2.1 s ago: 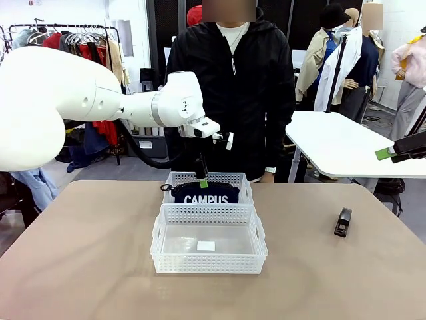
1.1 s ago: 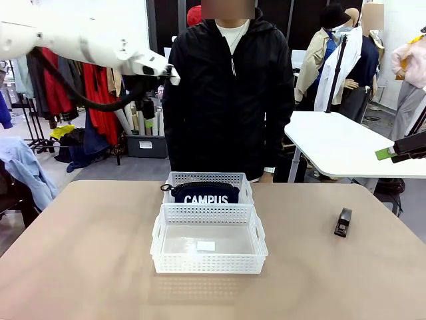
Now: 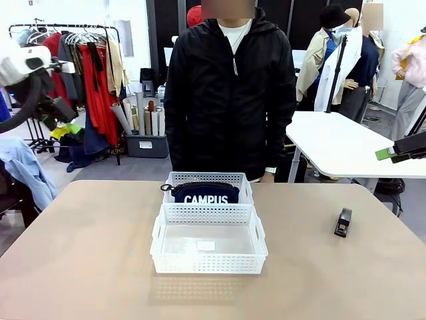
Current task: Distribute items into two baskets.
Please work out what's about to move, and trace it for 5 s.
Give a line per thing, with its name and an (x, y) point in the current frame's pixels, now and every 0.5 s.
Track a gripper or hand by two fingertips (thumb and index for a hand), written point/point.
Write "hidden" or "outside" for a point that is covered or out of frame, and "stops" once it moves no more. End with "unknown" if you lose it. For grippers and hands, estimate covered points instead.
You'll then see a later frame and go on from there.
human hand: (260, 187)/(264, 195) (261, 187)/(265, 194) (265, 177)/(268, 185) (283, 134)/(283, 144) (295, 154)/(315, 165) (296, 159)/(321, 171) (295, 158)/(320, 168) (294, 156)/(319, 166) (299, 160)/(324, 171) (301, 163)/(326, 175) (301, 163)/(326, 175)
robot's left gripper: (75, 131)/(53, 129) (49, 122)/(34, 133) (53, 136)/(41, 146) (44, 134)/(34, 145) stops
robot's right gripper: (391, 161)/(377, 156) (391, 161)/(377, 156) (391, 161)/(377, 156) (391, 161)/(377, 156) (391, 161)/(377, 156) (391, 161)/(377, 156) (391, 161)/(377, 156) (391, 161)/(377, 156) (375, 167)/(360, 164) (384, 185)/(356, 182) (379, 192)/(348, 186)

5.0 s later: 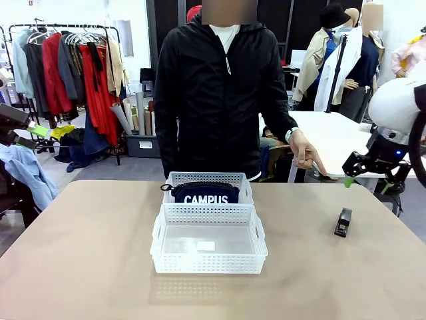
human hand: (301, 163)/(326, 175) (302, 164)/(328, 177) (303, 164)/(328, 178) (303, 165)/(328, 178) (303, 165)/(328, 178) (304, 165)/(328, 179) (304, 165)/(329, 179) (305, 165)/(329, 179) (305, 166)/(330, 179) (293, 166)/(312, 177) (276, 167)/(289, 175)
robot's right gripper: (379, 192)/(348, 186) (375, 193)/(345, 180) (373, 205)/(344, 192) (372, 214)/(344, 201) (365, 222)/(337, 209) (361, 222)/(333, 210) (360, 224)/(332, 212) (360, 225)/(332, 213) (360, 225)/(332, 213) (360, 225)/(332, 213) (355, 227)/(336, 218)

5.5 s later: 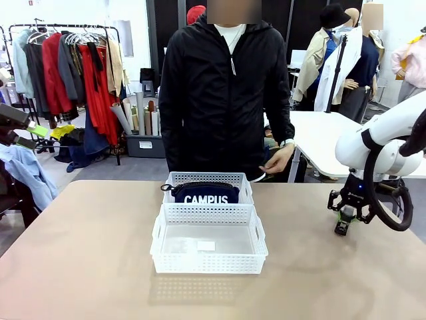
black stapler: (344, 221) (345, 219) (343, 211) (353, 179) (363, 179) (372, 178) (378, 177) (378, 177) (378, 177) (378, 177) (372, 179)
human hand: (260, 167)/(266, 172) (260, 185)/(264, 193) (258, 186)/(262, 193) (258, 186)/(262, 193) (257, 185)/(261, 192) (256, 184)/(261, 191) (252, 181)/(257, 183) (232, 151)/(239, 163) (210, 153)/(221, 175) (206, 163)/(219, 187) (205, 162)/(219, 186)
robot's right gripper: (348, 226)/(342, 223) (346, 226)/(343, 225) (344, 220)/(341, 219) (352, 187)/(348, 186) (368, 182)/(365, 182) (374, 184)/(371, 183) stops

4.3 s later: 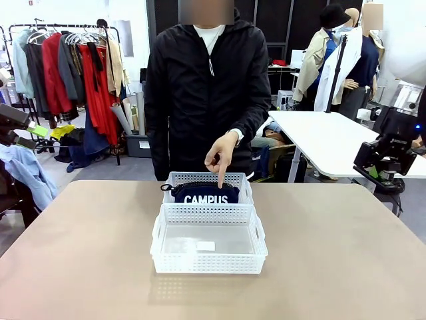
black stapler: (378, 177) (378, 177) (356, 185) (328, 194) (295, 199) (256, 201) (228, 215) (219, 225) (211, 235) (210, 241) (210, 245)
human hand: (206, 164)/(220, 188) (205, 162)/(219, 186) (206, 161)/(220, 185) (209, 159)/(221, 184) (210, 159)/(222, 183) (209, 157)/(220, 182) (212, 158)/(222, 181) outside outside outside (256, 186)/(260, 193)
robot's right gripper: (374, 184)/(371, 184) (374, 184)/(371, 184) (363, 193)/(360, 192) (332, 205)/(330, 206) (297, 211)/(295, 212) (261, 214)/(259, 215) (232, 227)/(230, 229) (217, 238)/(216, 240) (213, 247)/(213, 249) (215, 253)/(215, 256) (216, 249)/(213, 258)

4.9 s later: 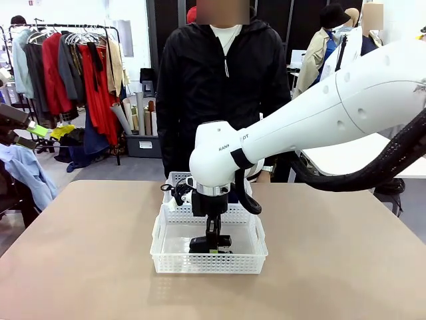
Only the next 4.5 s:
robot's right gripper: (216, 251)/(214, 258) (216, 243)/(211, 258) (215, 232)/(210, 249) (215, 225)/(210, 243) (215, 225)/(210, 243) (215, 225)/(210, 243) (215, 218)/(209, 236) (249, 157)/(238, 168) (323, 140)/(310, 143) (365, 138)/(350, 132)

